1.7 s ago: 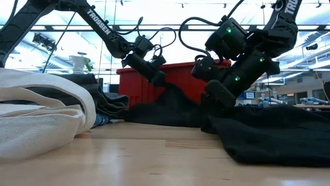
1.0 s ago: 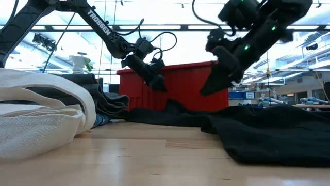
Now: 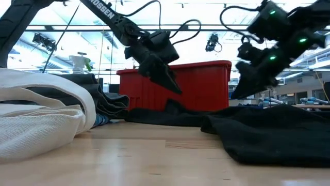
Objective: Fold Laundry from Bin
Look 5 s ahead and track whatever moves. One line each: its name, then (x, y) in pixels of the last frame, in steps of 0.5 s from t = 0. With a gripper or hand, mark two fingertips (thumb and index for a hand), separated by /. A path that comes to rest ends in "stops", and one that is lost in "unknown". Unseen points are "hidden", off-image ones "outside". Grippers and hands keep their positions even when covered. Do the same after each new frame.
black garment: (250, 130) (250, 130) (250, 130) (250, 130) (250, 130) (250, 130) (250, 130) (251, 132) stops
black handheld device: hidden hidden hidden hidden (89, 21) (98, 20) (108, 12) (121, 7) (123, 11) (97, 17) (78, 13)
human hand: outside outside outside outside (91, 59)/(165, 28) (93, 56)/(140, 39) (92, 31)/(119, 22) (55, 7)/(87, 1) (50, 5)/(76, 1) outside outside
robot's left gripper: (182, 94)/(177, 92) (183, 101)/(181, 108) (193, 84)/(193, 89) (180, 103)/(179, 107) (180, 102)/(177, 107) (172, 106)/(172, 107) (176, 96)/(176, 96) (175, 91)/(175, 91) (172, 93)/(172, 93) (165, 95)/(165, 95) (159, 96)/(159, 97)
robot's right gripper: (233, 98)/(238, 98) (230, 109)/(234, 109) (230, 105)/(235, 106) (226, 99)/(231, 100) (226, 99)/(231, 100) (222, 95)/(227, 97) (234, 108)/(238, 109) (254, 131)/(255, 132) (258, 117)/(253, 120) (263, 104)/(267, 106) (300, 133)/(303, 131)

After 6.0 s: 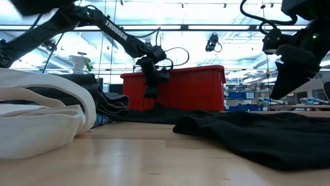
black garment: (250, 133) (250, 133) (250, 133) (250, 133) (250, 133) (247, 132) (244, 131) (243, 130) (223, 125) (209, 119) (210, 117)
robot's left gripper: (156, 91)/(156, 97) (158, 88)/(159, 85) (146, 99)/(148, 101) (125, 111)/(129, 110) (130, 117)/(133, 117) (137, 118)/(137, 118) (143, 90)/(143, 90) (153, 85)/(153, 85) (174, 74)/(174, 74) (192, 61)/(192, 61) (197, 58)/(197, 58)
robot's right gripper: (273, 99)/(276, 99) (252, 87)/(255, 89) (231, 75)/(236, 76) (233, 79)/(237, 80) (230, 75)/(233, 76) (230, 75)/(233, 76) (230, 75)/(233, 76) (235, 96)/(238, 98) (221, 125)/(226, 125) (187, 117)/(192, 115) (193, 96)/(197, 96)

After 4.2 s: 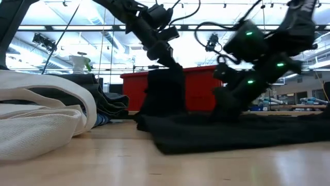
black garment: (211, 122) (208, 117) (214, 120) (215, 117) (218, 118) (224, 125) (229, 127) (233, 128) stops
robot's left gripper: (180, 71)/(179, 71) (193, 59)/(193, 59) (199, 75)/(199, 75) (219, 53)/(219, 53) (225, 46)/(225, 46) (252, 71)/(252, 71) (254, 89)/(251, 92) (223, 68)/(215, 68) (194, 105)/(192, 105) (190, 110)/(188, 111) (186, 118)/(184, 121)
robot's right gripper: (208, 123)/(212, 122) (187, 112)/(192, 111) (194, 94)/(198, 92) (204, 82)/(209, 80) (215, 75)/(219, 74) (249, 116)/(252, 115) (268, 129)/(271, 127) (289, 111)/(292, 111) (247, 67)/(249, 71) (201, 76)/(203, 73) (191, 104)/(198, 94)

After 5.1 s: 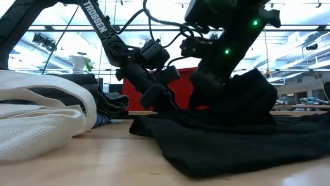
black garment: (233, 129) (236, 130) (238, 132) (238, 133) (237, 133) (236, 133) (238, 134) (240, 136) stops
robot's right gripper: (191, 108)/(198, 99) (229, 101)/(229, 100) (299, 109)/(300, 107) (278, 79)/(282, 78) (237, 88)/(236, 85) (249, 130)/(238, 120) (254, 133)/(252, 131) (256, 86)/(255, 87) (292, 88)/(280, 97) (263, 97)/(260, 93) (229, 94)/(229, 86)

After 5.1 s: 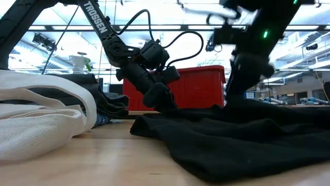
black garment: (241, 136) (232, 134) (232, 134) (231, 135) (226, 136) (222, 138) (229, 136) stops
robot's left gripper: (185, 118)/(184, 120) (182, 119)/(183, 121) (183, 119)/(183, 121) (182, 120)/(182, 122) (181, 119)/(181, 121) (177, 101)/(175, 100) (205, 106)/(200, 109) (193, 111)/(187, 113) (169, 44)/(161, 45) (122, 73)/(104, 69) (96, 81)/(72, 71)
robot's right gripper: (228, 102)/(228, 93) (240, 102)/(231, 101) (239, 79)/(238, 80) (279, 140)/(269, 137) outside/(318, 75) outside outside (326, 88)/(326, 83) (192, 66)/(196, 70) (135, 113)/(147, 105) (196, 131)/(203, 114)

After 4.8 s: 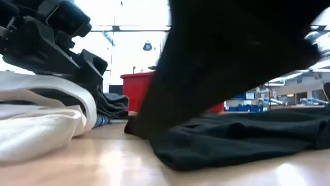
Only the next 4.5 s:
black garment: (228, 135) (228, 135) (228, 124) (226, 92) (250, 109) (240, 119) (240, 119) (240, 119) (240, 119) (229, 104)
robot's left gripper: (99, 82)/(76, 73) (94, 81)/(70, 71) (99, 76)/(75, 67) (105, 60)/(82, 50) (105, 60)/(82, 50) (107, 61)/(85, 51) (143, 93)/(139, 96) (153, 108)/(147, 123) (160, 114)/(159, 119) (158, 78)/(158, 78)
robot's right gripper: (151, 132)/(165, 116) (204, 162)/(210, 139) (214, 157)/(214, 155) (212, 22)/(212, 22) (304, 69)/(305, 69) outside outside (308, 69)/(321, 67) (294, 67)/(305, 68) outside

